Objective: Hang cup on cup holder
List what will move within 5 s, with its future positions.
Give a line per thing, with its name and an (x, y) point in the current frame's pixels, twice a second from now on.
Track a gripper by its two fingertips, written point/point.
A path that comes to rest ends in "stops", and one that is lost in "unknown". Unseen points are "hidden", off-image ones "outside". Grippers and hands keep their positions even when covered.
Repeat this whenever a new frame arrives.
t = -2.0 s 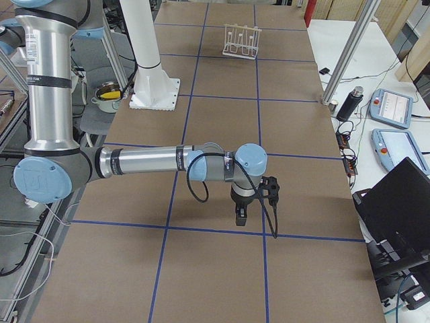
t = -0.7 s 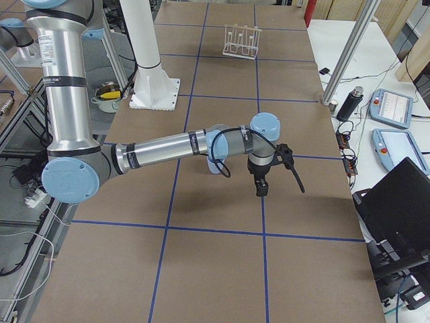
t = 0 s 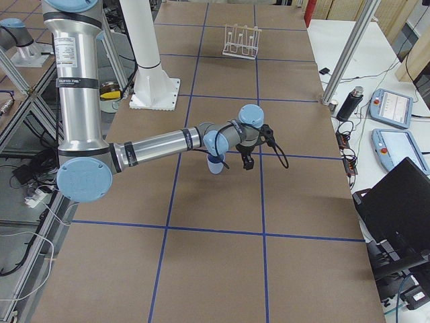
light blue cup: (216, 164) (216, 164) (216, 164) (216, 164) hidden hidden hidden hidden (217, 46) (217, 42) (216, 37)
robot's left gripper: outside outside outside outside/(239, 0) outside outside (250, 9)/(251, 13) (252, 20)/(255, 19) (252, 20)/(256, 12) (244, 25)/(250, 10) (233, 31)/(239, 16)
robot's right gripper: (238, 149)/(245, 167) (223, 148)/(230, 165) (218, 152)/(224, 169) (217, 161)/(220, 169) (218, 160)/(219, 161) (225, 134)/(226, 135) (236, 103)/(236, 103) (229, 77)/(229, 77) (219, 58)/(219, 59) (217, 48)/(217, 48) (217, 45)/(217, 46)

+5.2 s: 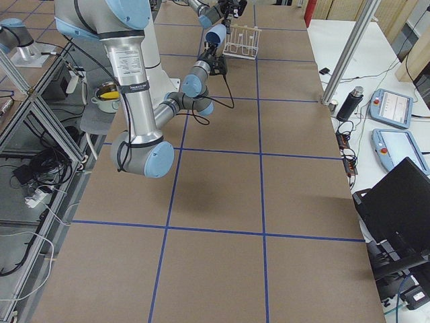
light blue cup: (216, 35) (214, 35) (212, 34) (212, 34) (212, 34) (211, 34) (211, 33) (211, 33) (216, 34) (221, 35) (230, 32)
robot's left gripper: (227, 34)/(233, 19) (218, 36)/(225, 22) (215, 37)/(222, 23) (212, 36)/(218, 22) (211, 36)/(217, 23) (211, 36)/(216, 23) (211, 36)/(216, 25) (210, 34)/(215, 23) (209, 35)/(214, 25) (215, 35)/(220, 26) (232, 30)/(236, 24)
robot's right gripper: (216, 44)/(216, 45) (213, 43)/(213, 44) (213, 43)/(213, 44) (213, 44)/(213, 44) (212, 43)/(213, 44) (211, 43)/(211, 44) (211, 43)/(211, 44) (210, 40)/(211, 46) (210, 38)/(213, 55) (232, 54)/(236, 73) (263, 81)/(268, 101)

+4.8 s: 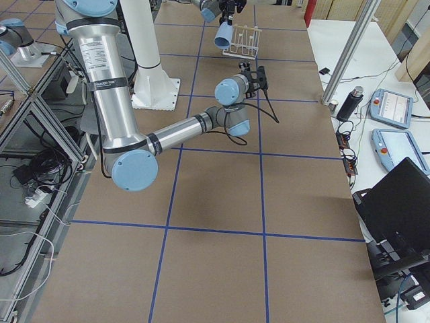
light blue cup: (224, 36) (238, 27) (247, 19) (254, 11) (252, 18) (250, 25) (250, 29) (251, 33) (251, 38) (250, 43) (250, 46)
robot's left gripper: (224, 34)/(229, 26) (240, 22)/(243, 16) (249, 12)/(251, 9) (253, 6)/(254, 6) (248, 8)/(248, 12) (247, 16)/(247, 22) (250, 20)/(249, 26) (253, 24)/(252, 30) (253, 25)/(252, 31) (252, 23)/(251, 32) (254, 17)/(253, 26)
robot's right gripper: (252, 67)/(256, 87) (273, 102)/(280, 121) (280, 133)/(292, 150) (277, 162)/(290, 179) (265, 177)/(277, 196) (261, 179)/(272, 198) (258, 176)/(267, 196) (256, 176)/(266, 196) (256, 175)/(266, 195) (251, 178)/(261, 198) (249, 182)/(257, 202)

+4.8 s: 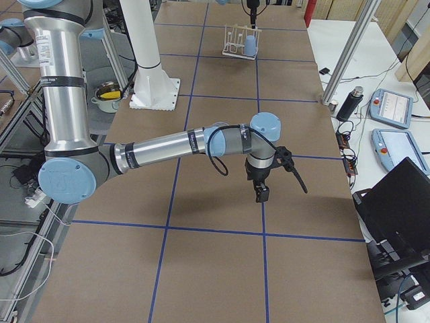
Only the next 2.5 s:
robot's left gripper: (252, 21)/(251, 29) (254, 9)/(254, 18) outside/(250, 2) outside outside outside
robot's right gripper: (250, 180)/(258, 200) (245, 186)/(253, 207) (243, 190)/(249, 212) (237, 196)/(242, 219) (235, 200)/(238, 223) (235, 200)/(238, 223)

